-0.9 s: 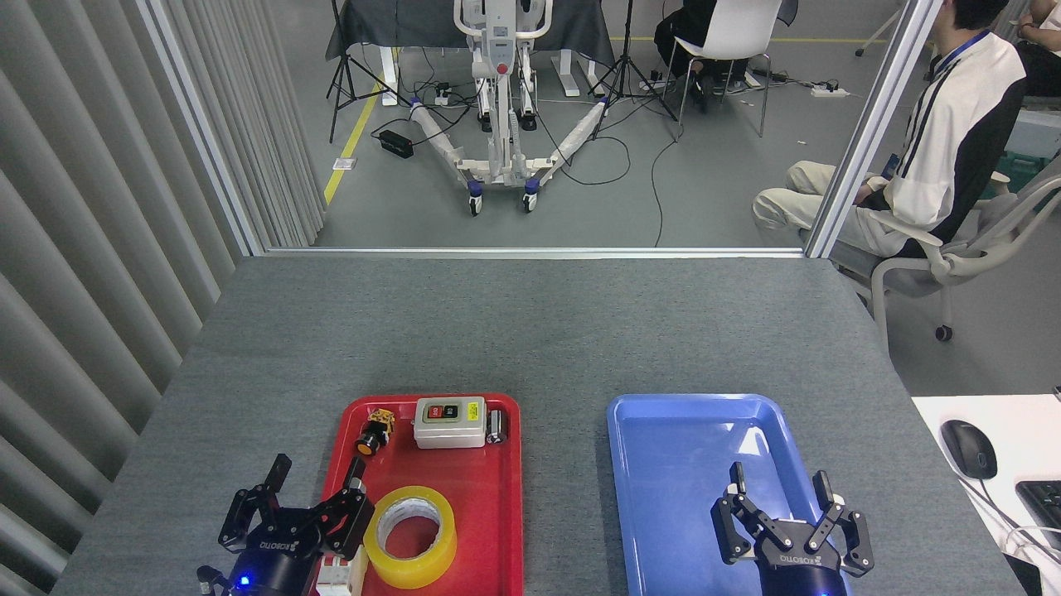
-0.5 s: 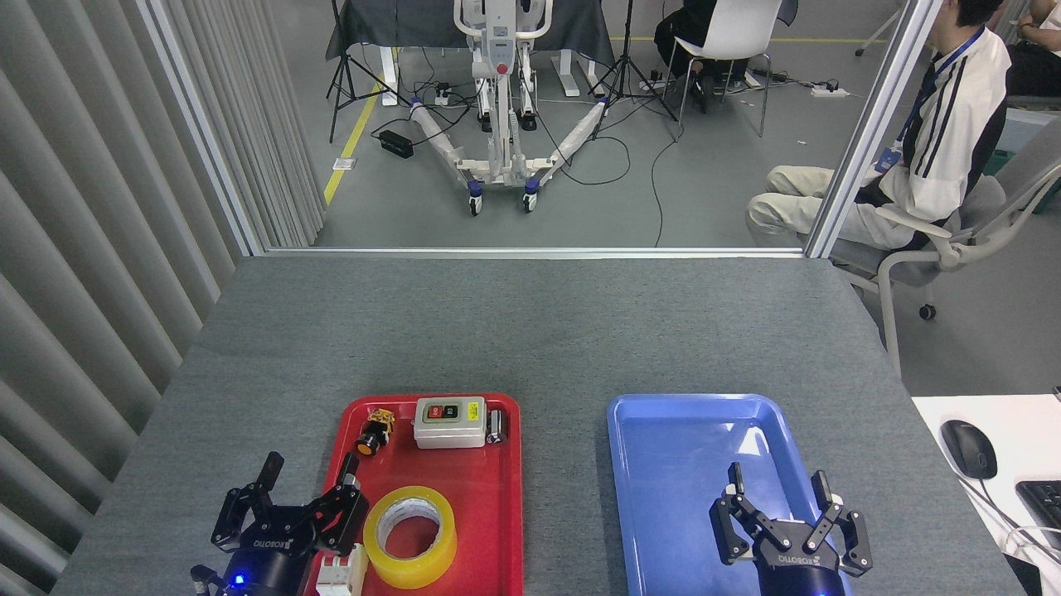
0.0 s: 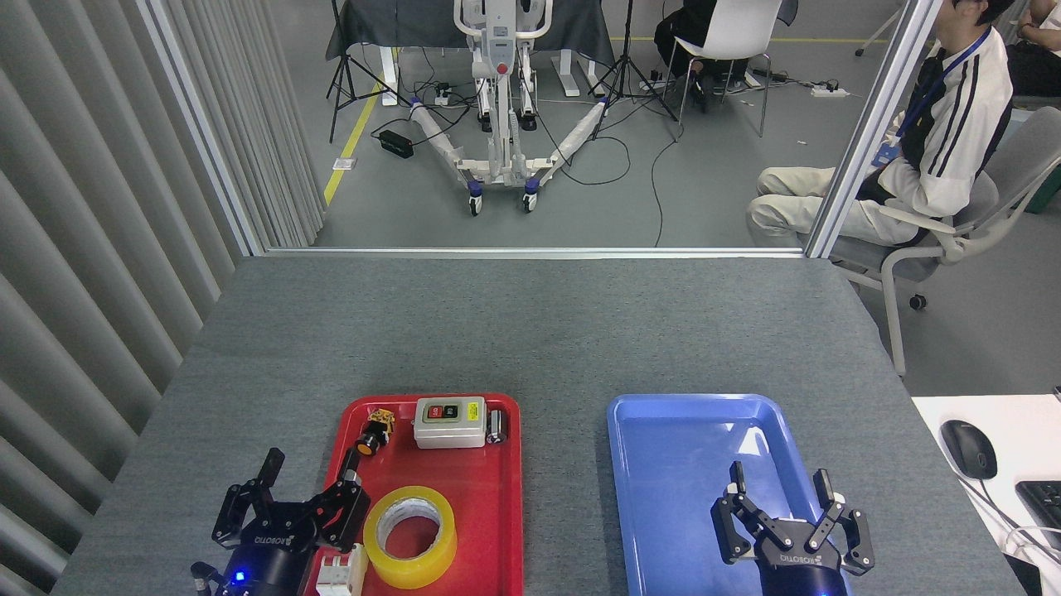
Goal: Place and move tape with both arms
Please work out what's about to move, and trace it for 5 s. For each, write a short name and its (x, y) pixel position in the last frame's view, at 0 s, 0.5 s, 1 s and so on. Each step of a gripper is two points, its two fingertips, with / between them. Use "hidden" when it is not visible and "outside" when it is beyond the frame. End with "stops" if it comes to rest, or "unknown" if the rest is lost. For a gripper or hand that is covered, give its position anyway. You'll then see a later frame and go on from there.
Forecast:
yellow tape roll: (409, 536) (409, 536) (409, 536) (409, 536) (418, 542) (504, 479) (593, 474) (627, 481) (640, 500) (663, 523) (698, 519)
robot's left gripper: (280, 447)/(349, 446) (297, 442)/(363, 442) (345, 459)/(405, 474) (355, 487)/(401, 512) (382, 512)/(385, 513) (481, 460)/(481, 460) (595, 456)/(595, 456) (609, 463)/(609, 463) (622, 480)/(622, 480) (608, 487)/(628, 503) (525, 432)/(544, 445)
robot's right gripper: (815, 470)/(737, 464) (821, 470)/(743, 463) (826, 470)/(747, 463) (822, 471)/(744, 463) (818, 472)/(740, 465) (815, 470)/(737, 464) (777, 458)/(702, 472) (704, 491)/(651, 560) (639, 511)/(604, 559) (616, 558)/(616, 558) (654, 539)/(654, 539)

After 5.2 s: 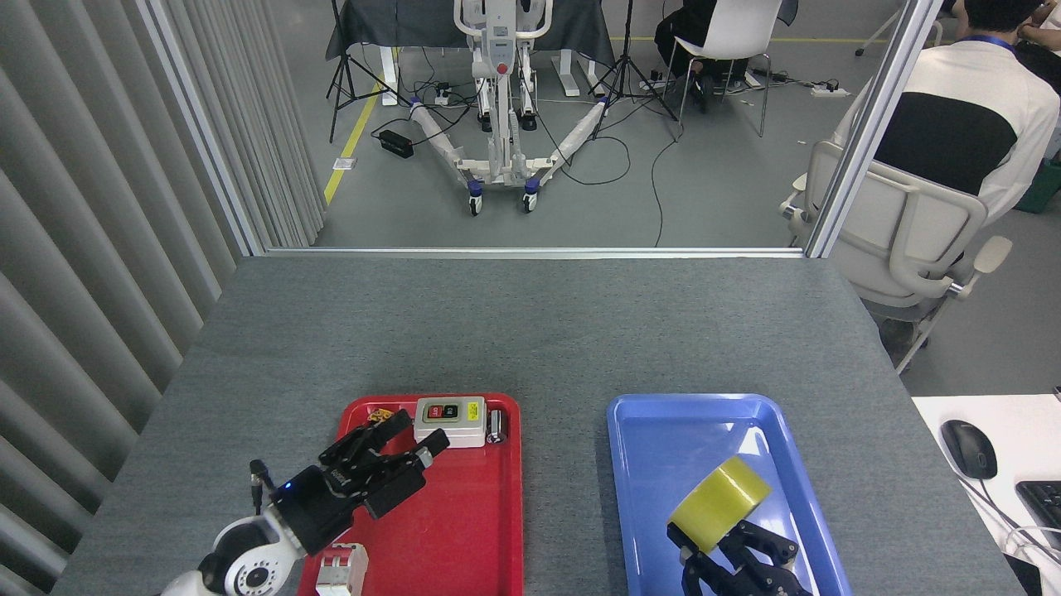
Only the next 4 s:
yellow tape roll: (719, 507) (769, 472) (738, 487) (709, 500) (683, 502) stops
robot's left gripper: (414, 415)/(446, 433) (316, 450)/(384, 450) (295, 450)/(361, 445) (285, 444)/(357, 444) (279, 441)/(352, 441) (278, 438)/(350, 438) (276, 438)/(347, 440) (287, 437)/(356, 440) (290, 437)/(358, 439)
robot's right gripper: (678, 519)/(678, 519) (727, 475)/(727, 475) (720, 488)/(679, 491) (740, 509)/(676, 511) (772, 464)/(706, 463) (825, 437)/(751, 437) (813, 458)/(740, 457) stops

